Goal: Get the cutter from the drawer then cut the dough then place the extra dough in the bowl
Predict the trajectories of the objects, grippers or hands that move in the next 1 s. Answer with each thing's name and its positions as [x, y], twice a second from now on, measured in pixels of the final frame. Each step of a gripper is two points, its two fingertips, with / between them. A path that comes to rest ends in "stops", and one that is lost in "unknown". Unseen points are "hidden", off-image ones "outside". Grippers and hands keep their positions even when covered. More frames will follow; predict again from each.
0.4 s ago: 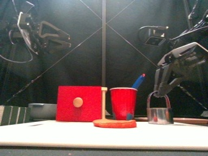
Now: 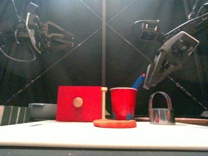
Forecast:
left gripper: [73, 38]/[73, 45] [83, 55]/[80, 59] [83, 80]/[81, 82]
right gripper: [144, 87]/[148, 89] [116, 77]/[120, 79] [90, 88]/[94, 90]

